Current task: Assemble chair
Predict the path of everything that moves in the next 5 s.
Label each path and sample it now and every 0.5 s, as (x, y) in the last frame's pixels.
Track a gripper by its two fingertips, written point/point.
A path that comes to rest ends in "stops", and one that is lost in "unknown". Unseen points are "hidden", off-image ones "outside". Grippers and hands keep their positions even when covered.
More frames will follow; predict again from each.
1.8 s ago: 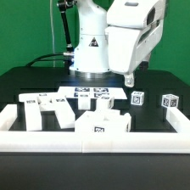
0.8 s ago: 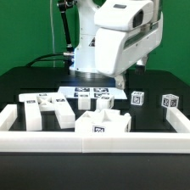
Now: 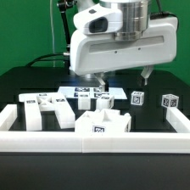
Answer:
white chair seat: (103, 122) (103, 122) (103, 122) (103, 122) (103, 122) (103, 122) (103, 123) (102, 123) (116, 122) (121, 123) (140, 126)
gripper: (108, 90)/(138, 85) (106, 95)/(139, 94) (108, 108)/(141, 111) (109, 109)/(141, 113) (112, 123)/(144, 126) (116, 125)/(138, 127) (127, 126)/(128, 126) (127, 126)/(128, 126) (139, 123)/(141, 123) (142, 125)/(144, 125) (161, 127)/(163, 127)

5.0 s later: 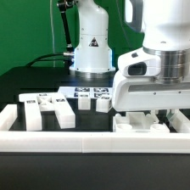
gripper: (161, 127)/(163, 127) (165, 127)/(167, 127) (153, 120)/(179, 118) (142, 99)/(175, 99) (131, 93)/(163, 94) (114, 88)/(144, 90) (104, 89)/(133, 90) (87, 93)/(114, 95) (85, 94)/(112, 95) (88, 94)/(114, 96) (90, 96)/(116, 98)

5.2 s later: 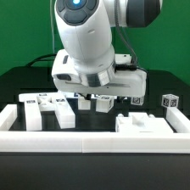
white chair leg: (105, 103) (105, 103) (105, 103) (104, 103) (105, 103) (115, 85) (118, 77) (119, 80) (125, 80) (140, 79) (146, 80)
gripper: (90, 99)/(117, 101) (91, 102)/(117, 104) (91, 102)/(116, 104) (97, 103)/(109, 104) (100, 102)/(111, 103) (109, 85)/(121, 86) (109, 78)/(123, 78) (110, 80)/(124, 80) (121, 70)/(135, 69) (133, 69)/(148, 69) (138, 70)/(154, 69)

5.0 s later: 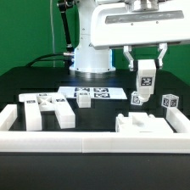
white chair seat: (143, 126) (143, 126) (143, 126) (143, 126) (143, 126) (143, 126) (143, 126) (142, 126) (139, 126) stops
white chair leg: (146, 80) (157, 81) (159, 87) (162, 94) (159, 97) (163, 103) (167, 106) (167, 110) (163, 110) stops
gripper: (138, 70)/(154, 69) (150, 70)/(166, 70) (150, 70)/(166, 70) (154, 81)/(170, 81) (152, 84)/(168, 84) (156, 90)/(171, 90) (160, 93)/(175, 93) (160, 98)/(175, 97) (156, 99)/(171, 99) (148, 101)/(179, 100) (142, 95)/(176, 95)

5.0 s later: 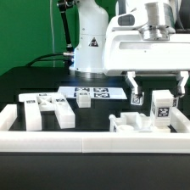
white chair seat: (139, 126) (139, 126) (139, 126) (139, 126) (138, 126) (138, 126) (145, 126) (155, 126) (159, 127) stops
white chair leg: (161, 111) (161, 111) (161, 111) (161, 111) (160, 111) (160, 111) (165, 111) (172, 112) (176, 112) (180, 113) (182, 113)
gripper: (142, 95)/(176, 95) (143, 91)/(177, 91) (148, 97)/(182, 93) (145, 102)/(179, 98) (150, 103)/(172, 100) (153, 102)/(169, 101) (157, 101)/(174, 102) (163, 101)/(178, 104) (171, 100)/(181, 104) (177, 100)/(182, 105) (178, 99)/(185, 106)

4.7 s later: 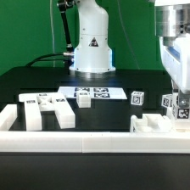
gripper: (179, 100)/(183, 105) (176, 98)/(188, 107) (167, 99)/outside (163, 101)/outside (163, 103)/outside (173, 103)/outside (173, 103)/(188, 104) (173, 102)/(185, 105) (175, 101)/(181, 106) (175, 100)/(186, 108) (170, 98)/outside

